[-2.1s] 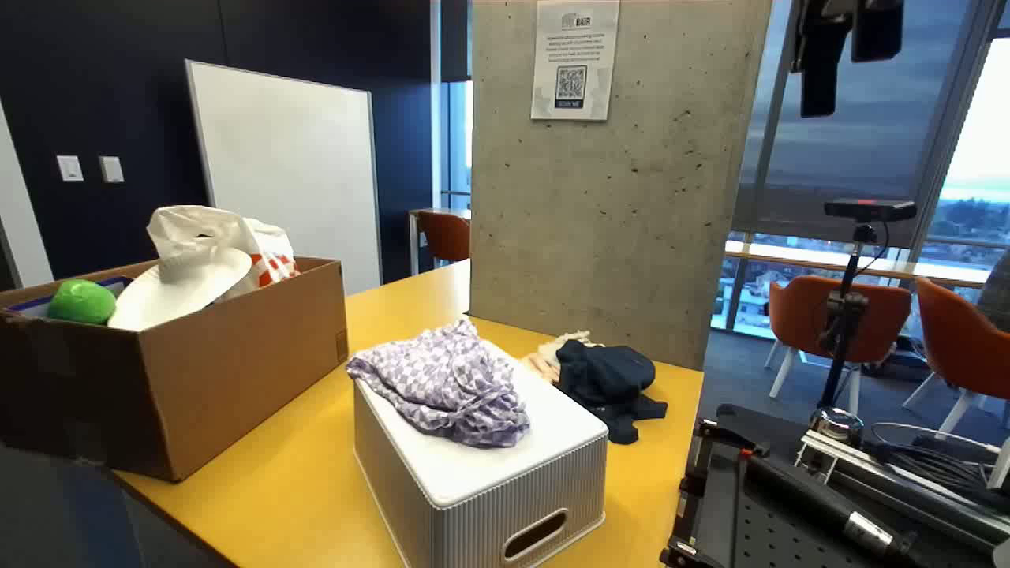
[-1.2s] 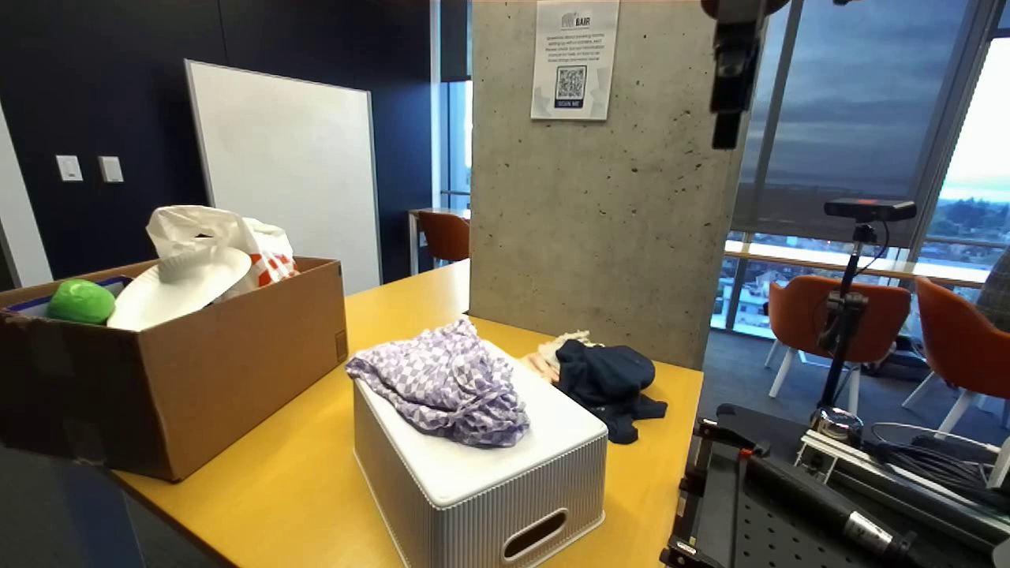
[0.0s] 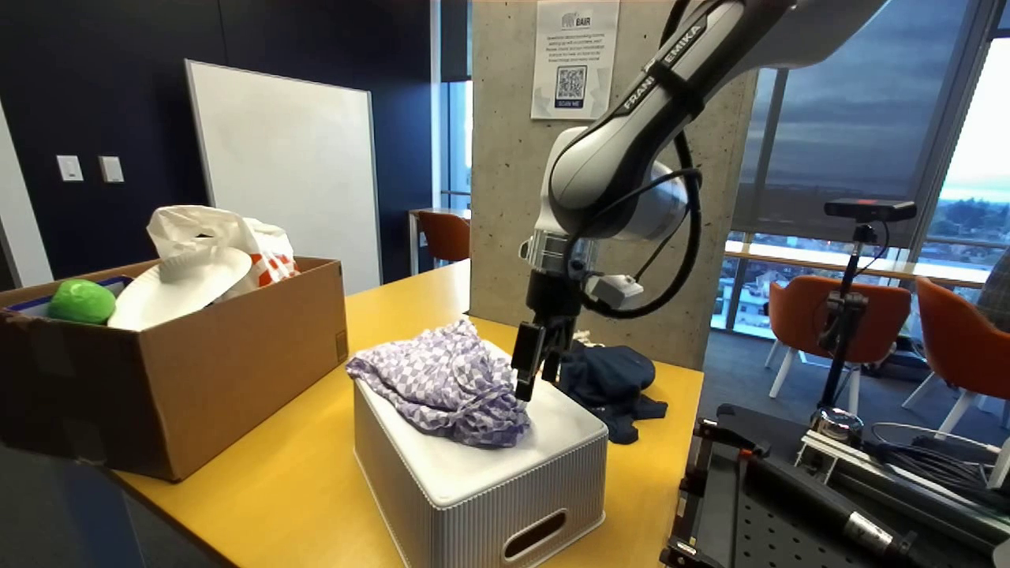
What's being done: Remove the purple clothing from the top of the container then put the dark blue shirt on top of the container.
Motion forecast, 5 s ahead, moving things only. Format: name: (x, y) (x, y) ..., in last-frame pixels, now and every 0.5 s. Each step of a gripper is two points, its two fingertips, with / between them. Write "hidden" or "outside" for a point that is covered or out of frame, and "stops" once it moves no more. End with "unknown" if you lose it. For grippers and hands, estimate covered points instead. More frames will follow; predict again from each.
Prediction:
purple patterned clothing: (445, 383) (441, 383) (439, 379) (440, 371) (450, 350) (494, 331) (543, 313) (586, 301) (552, 354) stops
gripper: (548, 381)/(525, 399) (503, 400)/(484, 420) (478, 420)/(472, 427) (484, 359)/(482, 362) (481, 306)/(479, 308) (538, 200)/(536, 200) (603, 213)/(600, 214) (594, 219)/(591, 219) (589, 221)/(573, 218) (666, 258)/(645, 251) (670, 325)/(648, 321)

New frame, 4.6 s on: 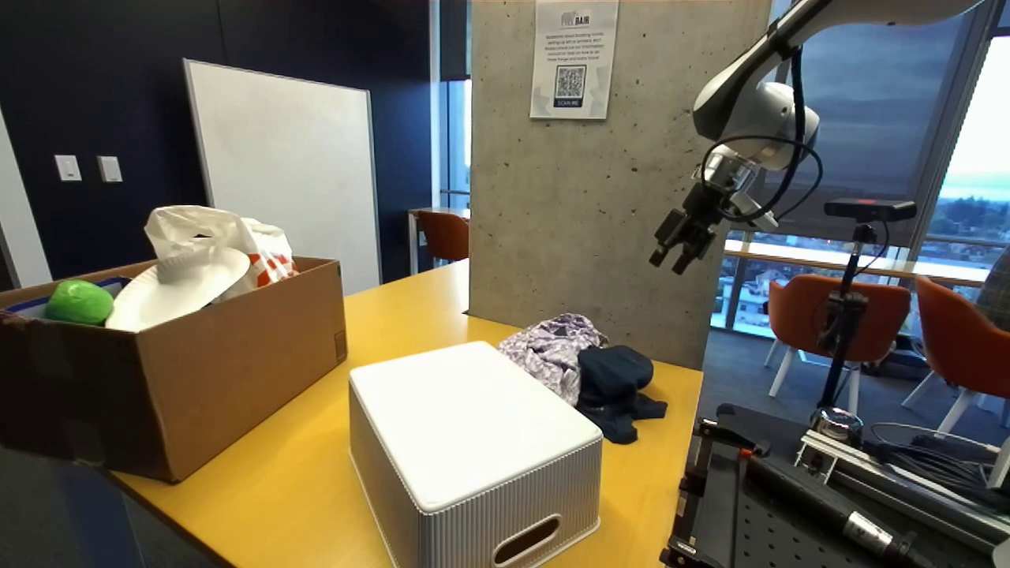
dark blue shirt: (608, 387) (608, 387) (609, 388) (610, 390) (611, 391) (611, 387) (608, 366) (586, 331) (513, 338) (442, 348) (424, 408)
gripper: (675, 271)/(654, 264) (669, 337)/(646, 334) (666, 366)/(638, 366) (645, 371)/(618, 370) (627, 384)/(612, 384) (620, 378)/(616, 378) (610, 315)/(607, 314) (581, 267)/(578, 267) (494, 258)/(490, 258) (442, 249)/(433, 249) (506, 264)/(480, 267)

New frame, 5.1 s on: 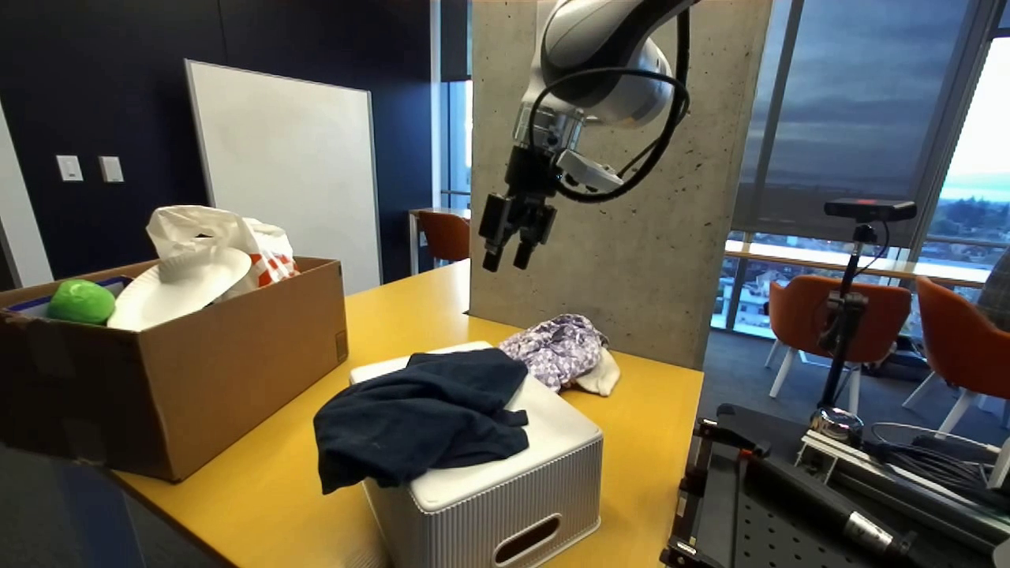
dark blue shirt: (421, 417) (421, 417) (421, 417) (421, 417) (421, 417) (421, 417) (421, 417) (421, 417) (421, 415) (427, 405) (438, 389)
gripper: (518, 268)/(491, 270) (565, 315)/(538, 323) (563, 355)/(539, 367) (534, 342)/(507, 349) (555, 344)/(533, 351) (553, 338)/(544, 357) (515, 342)/(512, 370) (494, 355)/(493, 379) (489, 366)/(488, 373) (493, 350)/(493, 351) (496, 327)/(496, 327)

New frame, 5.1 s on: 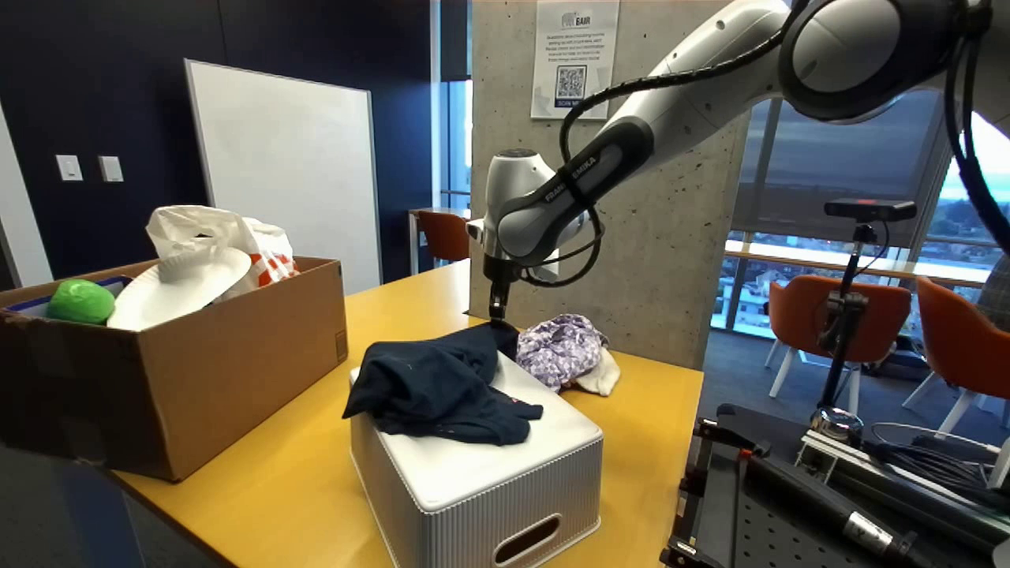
dark blue shirt: (440, 387) (440, 388) (440, 388) (440, 388) (440, 388) (439, 388) (437, 387) (433, 384) (425, 383) (440, 412) (438, 453)
gripper: (496, 325)/(496, 326) (491, 308)/(487, 321) (495, 282)/(482, 307) (513, 338)/(500, 372) (523, 373)/(510, 412) (517, 400)/(504, 440) (502, 417)/(494, 440) (488, 415)/(486, 418) (456, 363)/(455, 366) (449, 367)/(448, 370) (462, 394)/(457, 412)

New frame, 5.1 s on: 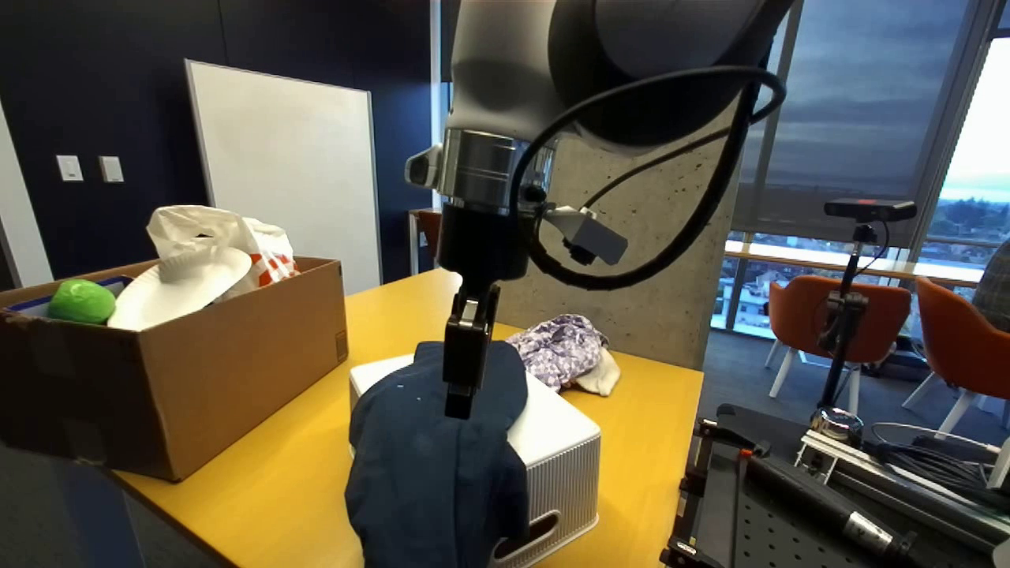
dark blue shirt: (437, 459) (440, 461) (440, 461) (440, 461) (440, 461) (440, 461) (440, 461) (440, 461) (443, 459) (458, 452) (481, 447)
gripper: (464, 392)/(458, 413) (497, 357)/(483, 391) (553, 353)/(540, 382) (537, 374)/(505, 396) (507, 397)/(458, 407) (513, 401)/(458, 406) (530, 404)/(476, 410) (526, 416)/(498, 420) (520, 406)/(519, 407) (545, 385)/(544, 386) (572, 379)/(571, 379)

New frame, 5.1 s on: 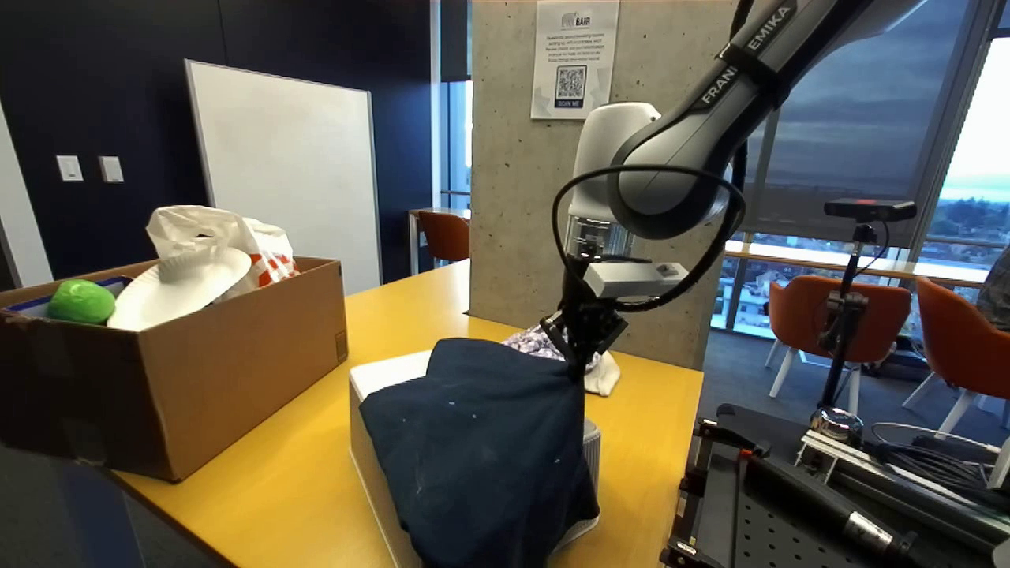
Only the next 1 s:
gripper: (575, 378)/(574, 379) (592, 399)/(591, 400) (606, 391)/(583, 396)

